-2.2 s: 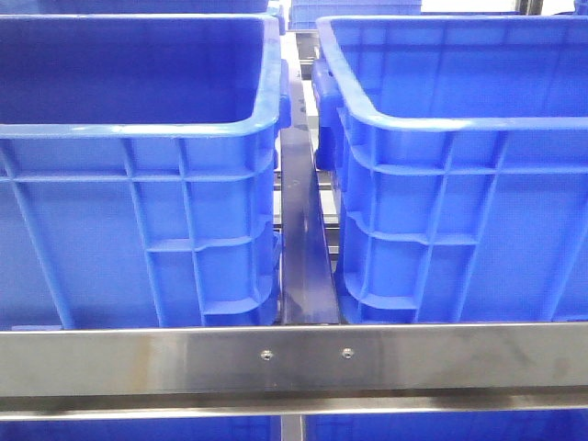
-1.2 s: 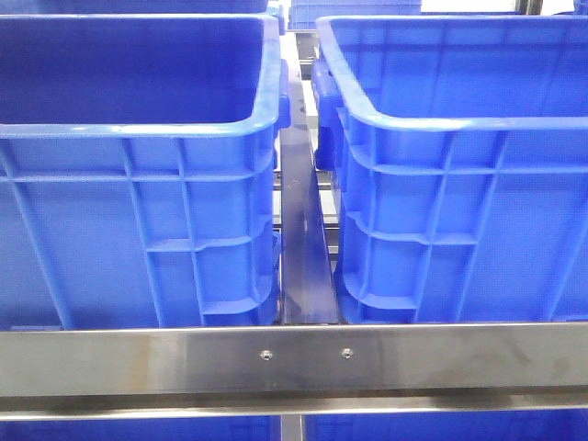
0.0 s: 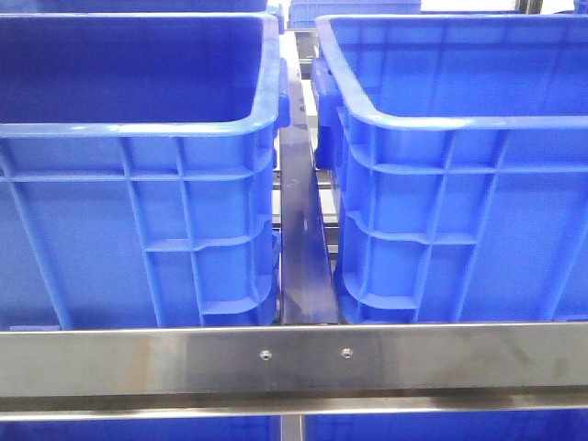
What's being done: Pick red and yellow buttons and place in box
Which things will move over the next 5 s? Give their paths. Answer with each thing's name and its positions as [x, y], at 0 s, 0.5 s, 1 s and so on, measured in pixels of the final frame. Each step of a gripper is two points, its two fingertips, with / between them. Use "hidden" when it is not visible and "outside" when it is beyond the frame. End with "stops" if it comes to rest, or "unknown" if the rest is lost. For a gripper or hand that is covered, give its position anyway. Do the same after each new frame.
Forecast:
yellow push button: hidden hidden hidden hidden [43, 38] [128, 28] [270, 11] [282, 13] stops
left gripper: outside outside [0, 179]/[18, 173] [0, 178]/[7, 171] [26, 98]/[39, 85] [126, 35]/[142, 18] [262, 17]/[277, 0] [273, 19]/[289, 2] stops

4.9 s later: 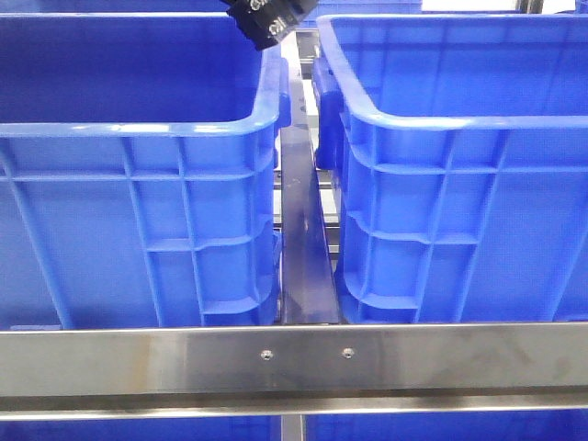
yellow push button: [281, 14] [281, 14] [281, 14] [281, 14] [281, 13] [315, 9] [399, 3] [479, 47] [467, 96] [466, 107] [465, 119]
left gripper: [273, 19]/[288, 3] [273, 19]/[288, 3] [273, 19]/[288, 3] [273, 19]/[288, 3] [272, 22]/[291, 1] [269, 26]/[300, 0] [265, 31]/[314, 0] stops
right gripper: outside outside [427, 0]/[430, 0] [362, 7]/[364, 0] [313, 6]/[315, 0] [338, 0]/[339, 0] [413, 0]/[413, 0] [481, 25]/[473, 20] [461, 79]/[446, 70] [469, 89]/[440, 81] [477, 99]/[434, 92]

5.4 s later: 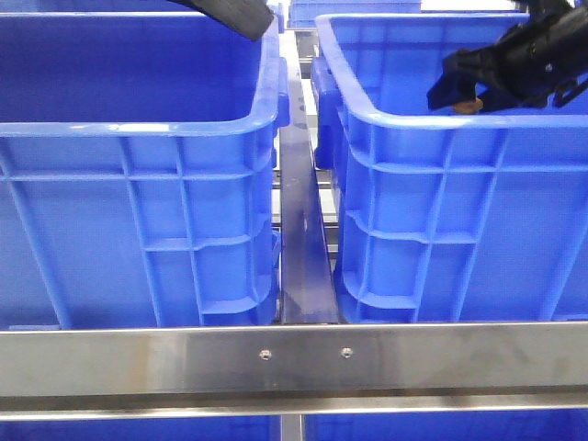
red push button: hidden hidden hidden hidden hidden hidden hidden hidden hidden [129, 85] [198, 16]
left gripper: [265, 31]/[314, 0] [263, 33]/[313, 0] [261, 34]/[311, 0] [261, 34]/[311, 0] [184, 31]/[247, 2] [123, 78]/[198, 56] [70, 137]/[158, 123] [66, 179]/[151, 169] [90, 137]/[147, 128] [113, 95]/[143, 86] [192, 15]/[213, 4]
right gripper: [483, 107]/[430, 101] [511, 60]/[470, 51] [538, 13]/[510, 0] outside outside outside outside outside outside outside outside

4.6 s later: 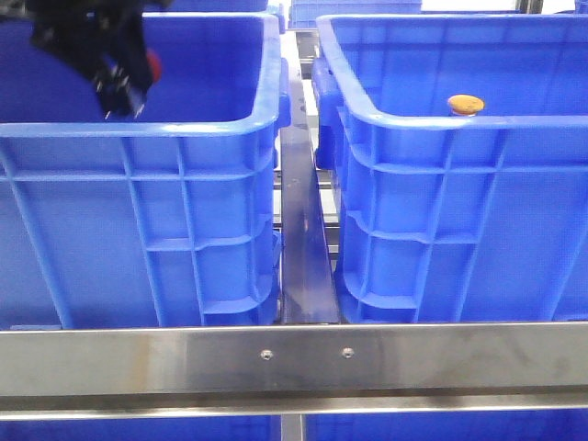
red push button: [129, 85] [220, 13] [294, 6] [316, 8] [316, 8] [316, 8] [316, 8] [319, 6] [383, 4] [494, 1] [520, 34]
left gripper: [118, 86]/[142, 78] [213, 12]/[233, 3] [285, 3]/[303, 0] [307, 6]/[324, 0] [307, 6]/[324, 0] [307, 6]/[324, 0] [307, 6]/[324, 0] [309, 5]/[326, 0] [296, 13]/[333, 0] [291, 15]/[337, 0] [290, 15]/[338, 0]
right gripper: outside outside outside outside outside outside [349, 0]/[351, 0] [345, 0]/[346, 0] [407, 0]/[406, 0] [513, 0]/[508, 0] [533, 24]/[523, 21]

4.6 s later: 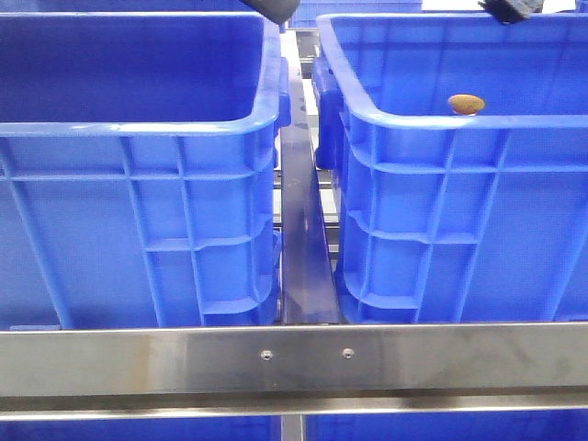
red push button: [516, 1] [521, 42] [526, 84] [523, 113] [518, 133] stops
right gripper: [535, 0]/[528, 0] [533, 30]/[522, 26] [531, 60]/[516, 52] [531, 87]/[506, 78] [533, 108]/[497, 99] outside outside outside outside outside outside

